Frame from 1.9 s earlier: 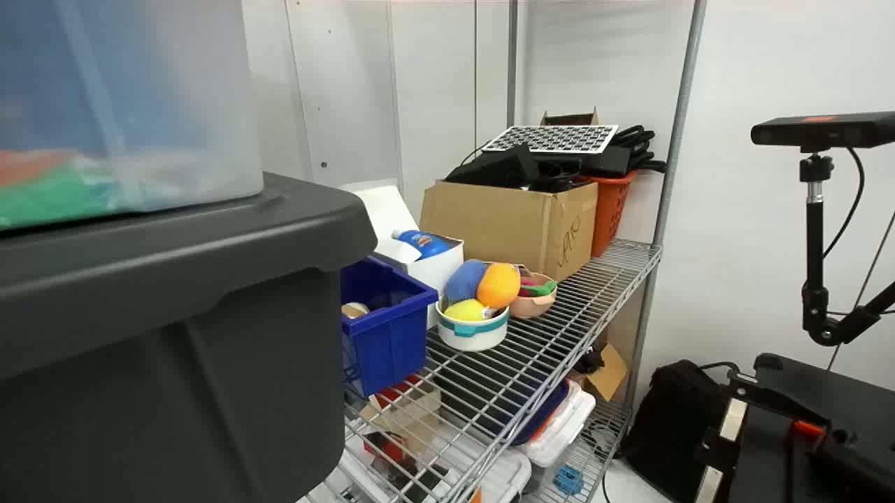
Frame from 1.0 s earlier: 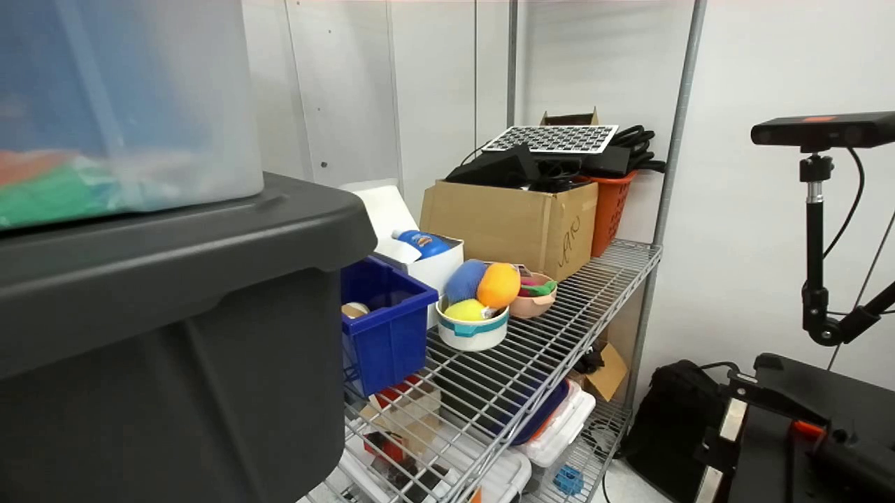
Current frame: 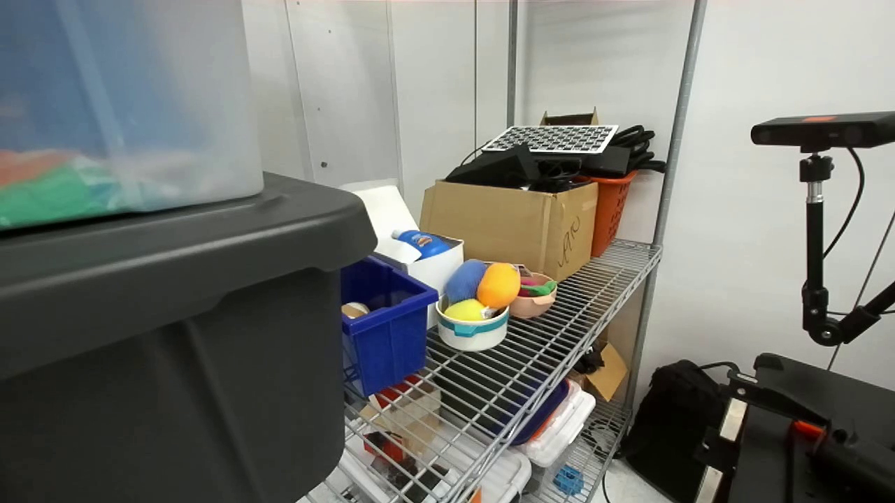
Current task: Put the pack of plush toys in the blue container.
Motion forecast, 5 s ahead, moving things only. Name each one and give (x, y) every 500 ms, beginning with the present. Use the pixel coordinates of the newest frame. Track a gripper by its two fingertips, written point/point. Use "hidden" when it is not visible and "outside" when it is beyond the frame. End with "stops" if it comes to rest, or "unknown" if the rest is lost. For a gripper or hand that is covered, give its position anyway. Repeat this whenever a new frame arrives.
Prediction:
gripper: outside outside outside (824, 133)/(786, 117) (708, 165)/(668, 160) (657, 185)/(619, 186) (621, 202)/(580, 205) (614, 193)/(569, 194) (615, 197)/(570, 199) (608, 206)/(563, 209) (550, 213)/(504, 219)

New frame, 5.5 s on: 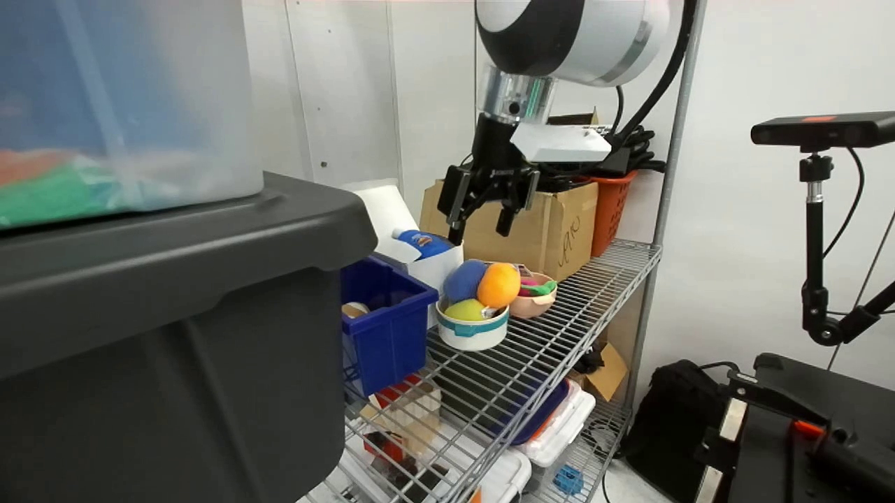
pack of colorful plush toys: (480, 291) (480, 291) (480, 291) (480, 291) (481, 292) (477, 291) (478, 288) (473, 282) (461, 264) (446, 244) (431, 230)
gripper: (500, 234)/(456, 243) (500, 233)/(460, 242) (514, 247)/(477, 257) (521, 264)/(485, 276) (511, 271)/(485, 279) (499, 276)/(491, 279) (501, 276)/(496, 278) (500, 269)/(495, 271) (489, 248)/(484, 249) (475, 231)/(469, 231) (460, 216)/(454, 216)

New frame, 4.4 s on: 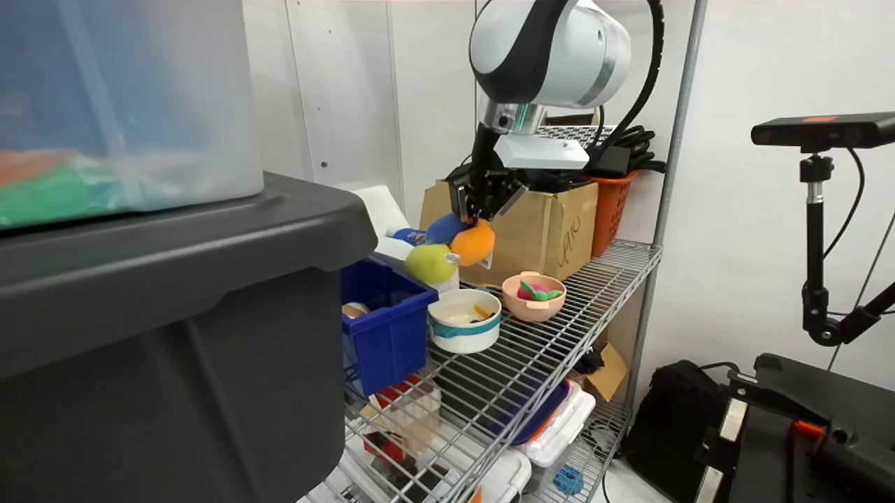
pack of colorful plush toys: (449, 247) (434, 233) (411, 214) (398, 226) (398, 240) (399, 245) (393, 234) (386, 237) (386, 254) (380, 274) (375, 281)
gripper: (478, 234)/(473, 234) (464, 220)/(458, 221) (439, 195)/(433, 195) (431, 213)/(425, 213) (432, 232)/(425, 233) (434, 229)/(427, 229) (426, 218)/(419, 219) (415, 219)/(409, 220) (425, 216)/(399, 217) (449, 204)/(398, 205) (449, 199)/(398, 199)

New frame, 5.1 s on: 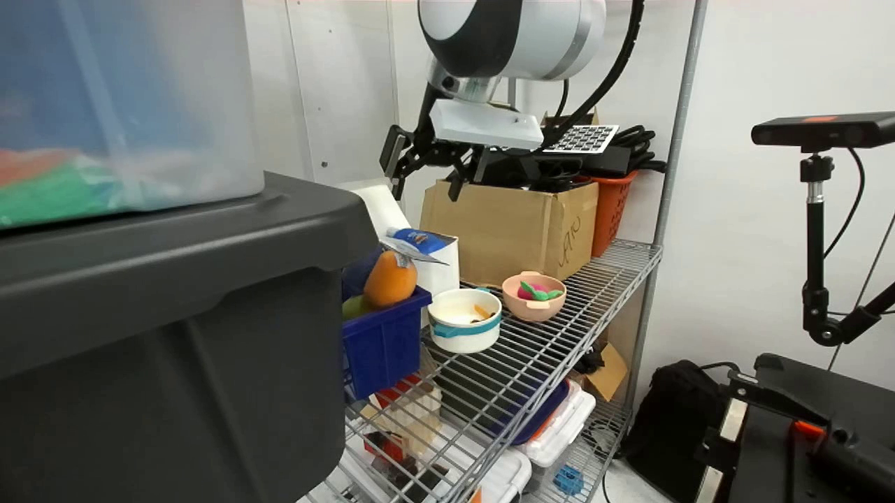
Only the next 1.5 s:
gripper: (449, 197)/(398, 197) (487, 180)/(438, 180) (559, 173)/(520, 178) (621, 204)/(601, 217)

